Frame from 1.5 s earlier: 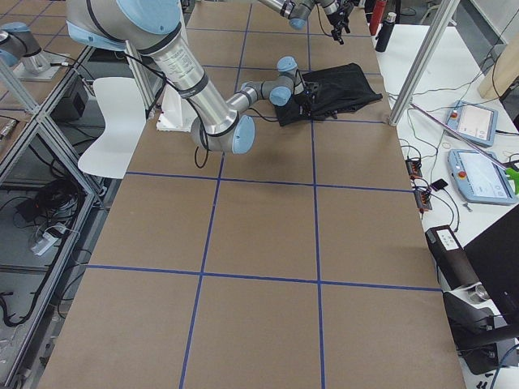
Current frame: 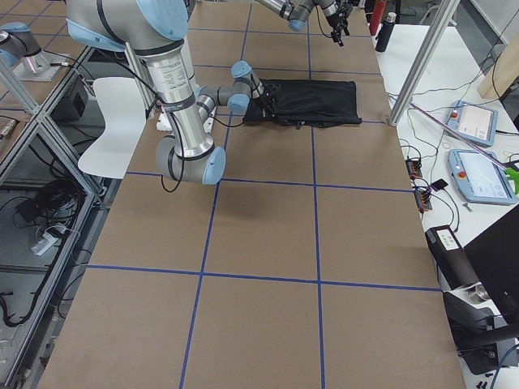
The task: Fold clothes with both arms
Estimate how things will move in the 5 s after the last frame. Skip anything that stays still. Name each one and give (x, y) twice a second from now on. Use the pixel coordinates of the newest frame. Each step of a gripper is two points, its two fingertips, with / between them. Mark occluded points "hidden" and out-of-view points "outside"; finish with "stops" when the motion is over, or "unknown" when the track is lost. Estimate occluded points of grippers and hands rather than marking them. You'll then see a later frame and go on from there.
black garment: (302, 103) (299, 105) (295, 108) stops
robot's right gripper: (276, 117)/(276, 118) (269, 122)/(269, 122) (267, 125)/(267, 126) (266, 124)/(265, 126) (268, 108)/(266, 120) (286, 99)/(285, 111) (303, 102)/(303, 109) (306, 111)/(307, 116) (307, 114)/(307, 114) (311, 120)/(311, 120) (306, 133)/(307, 134)

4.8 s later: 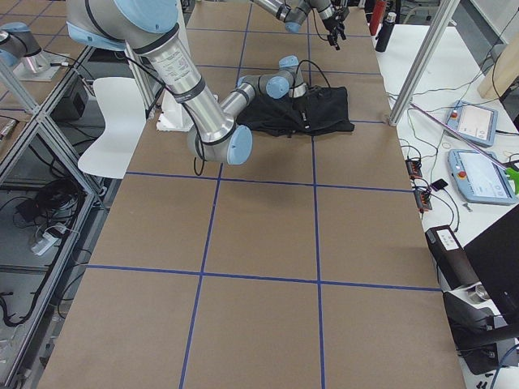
robot's right gripper: (308, 131)/(308, 131) (306, 126)/(308, 132) (294, 111)/(294, 121) (271, 113)/(270, 122) (264, 120)/(264, 124) stops

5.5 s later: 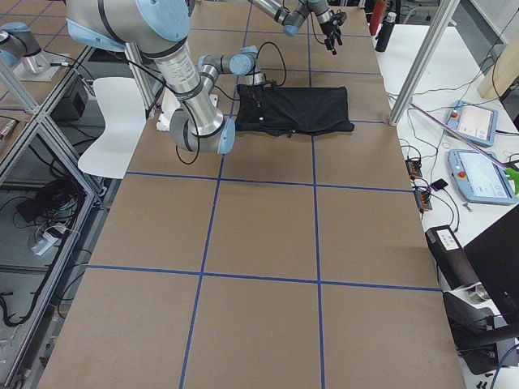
robot's left gripper: (340, 46)/(335, 55) (340, 46)/(335, 55) (340, 46)/(334, 55) (340, 46)/(335, 55) (340, 46)/(335, 55) (327, 49)/(323, 55) (291, 56)/(288, 59) (262, 72)/(260, 75) (245, 81)/(244, 85) (240, 89)/(239, 93) (238, 91)/(237, 95)
robot's right gripper: (262, 124)/(262, 125) (262, 125)/(262, 125) (261, 127)/(261, 127) (258, 133)/(258, 133) (260, 116)/(261, 120) (262, 103)/(264, 113) (264, 104)/(266, 116) (262, 113)/(265, 127) (262, 116)/(265, 131) stops

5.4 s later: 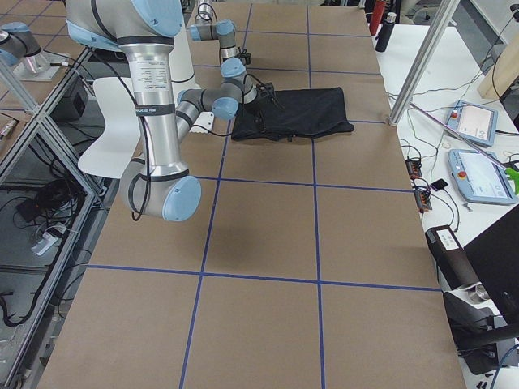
black garment: (290, 113) (289, 113) (289, 112) (288, 111) (288, 111) (288, 110) (288, 110) (288, 110) (287, 110) (283, 108) (277, 106)
robot's left gripper: (237, 93)/(237, 95) (238, 90)/(238, 90) (238, 85)/(238, 85) (237, 85)/(237, 85) (237, 85)/(237, 85) (237, 85)/(237, 85) (237, 85)/(237, 85) (237, 85)/(237, 86) (236, 84)/(236, 84) (234, 75)/(234, 75) (231, 64)/(231, 64)
robot's right gripper: (263, 117)/(265, 133) (264, 120)/(265, 135) (269, 115)/(267, 130) (269, 115)/(266, 129) (266, 117)/(263, 129) (263, 125)/(260, 134) (262, 127)/(261, 135) (262, 132)/(262, 132) (263, 127)/(263, 128) (257, 124)/(257, 125) (252, 118)/(251, 119)

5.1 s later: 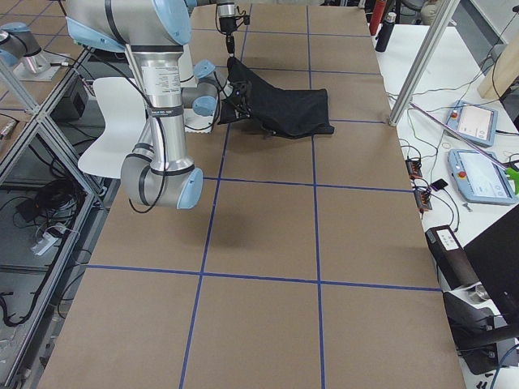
black garment: (277, 105) (286, 107) (295, 108) (305, 109) (307, 110) stops
robot's left gripper: (233, 63)/(233, 63) (263, 63)/(263, 63) (294, 57)/(294, 57) (320, 69)/(320, 70) (332, 84)/(332, 85) (334, 86)/(334, 88) (332, 63)/(329, 71) (326, 51)/(320, 59) stops
robot's right gripper: (252, 117)/(252, 118) (266, 113)/(266, 113) (279, 112)/(279, 113) (293, 113)/(293, 114) (304, 118)/(303, 119) (308, 119)/(308, 121) (313, 98)/(311, 110) (310, 93)/(307, 105) (302, 101)/(300, 110) (295, 104)/(293, 112) (288, 107)/(286, 114)

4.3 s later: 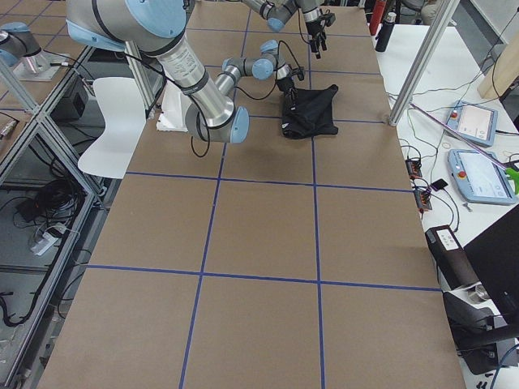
robot's left gripper: (324, 51)/(319, 59) (324, 51)/(319, 59) (324, 51)/(319, 59) (324, 52)/(318, 59) (324, 52)/(318, 60) (324, 52)/(318, 60) (324, 52)/(319, 59) (324, 51)/(319, 59) (324, 49)/(318, 57) (324, 30)/(317, 39) (322, 1)/(314, 12)
robot's right gripper: (298, 105)/(296, 113) (290, 103)/(288, 111) (288, 110)/(286, 115) (290, 112)/(289, 114) (293, 111)/(293, 113) (300, 109)/(300, 109) (328, 112)/(328, 112) (344, 124)/(344, 124) (346, 112)/(345, 118) (334, 115)/(335, 128) (312, 151)/(317, 167)

